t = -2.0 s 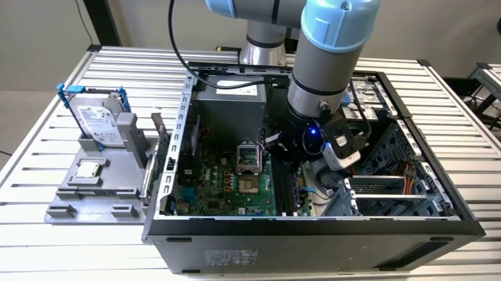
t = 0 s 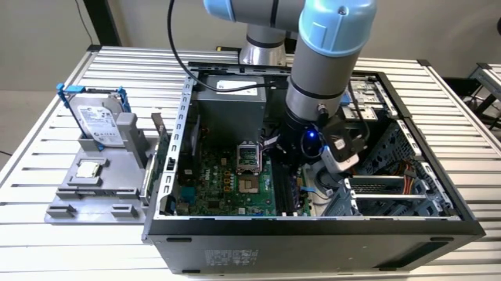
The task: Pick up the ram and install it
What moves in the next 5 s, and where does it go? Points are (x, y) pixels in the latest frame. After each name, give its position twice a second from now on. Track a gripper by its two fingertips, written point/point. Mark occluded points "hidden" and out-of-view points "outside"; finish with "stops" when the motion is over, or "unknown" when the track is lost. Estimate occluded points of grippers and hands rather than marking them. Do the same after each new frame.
gripper: (291, 172)/(291, 172) (290, 172)/(290, 172) (290, 172)/(290, 172) (289, 173)/(289, 173) (289, 174)/(289, 174) (289, 174)/(289, 174) (310, 170)/(269, 171) (310, 170)/(269, 171) (310, 170)/(269, 171) (311, 169)/(269, 169) (314, 162)/(270, 163)

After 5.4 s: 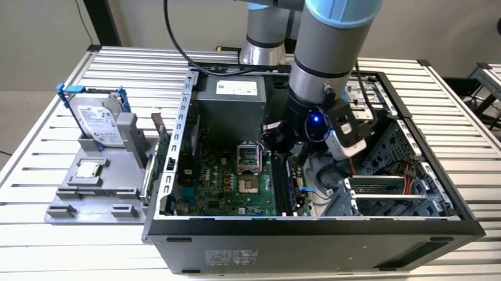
gripper: (315, 158)/(271, 159) (317, 153)/(272, 154) (318, 149)/(273, 149) (318, 149)/(273, 149) (294, 153)/(294, 153) stops

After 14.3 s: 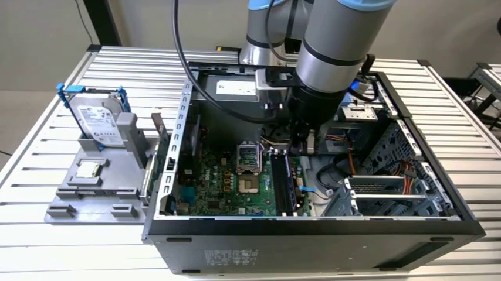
gripper: (292, 154)/(292, 154) (295, 154)/(295, 154) (295, 156)/(295, 156) (295, 158)/(295, 158) (295, 159)/(295, 159) (295, 164)/(295, 164) (294, 168)/(294, 168) (293, 171)/(293, 171) (292, 173)/(292, 173) stops

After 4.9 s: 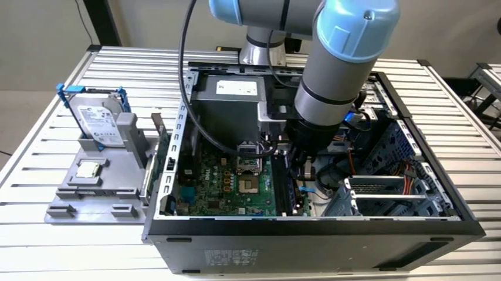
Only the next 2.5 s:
gripper: (291, 176)/(291, 176) (291, 176)/(291, 176) (292, 172)/(292, 172) (294, 167)/(294, 167) (295, 163)/(295, 163) (298, 156)/(298, 156)

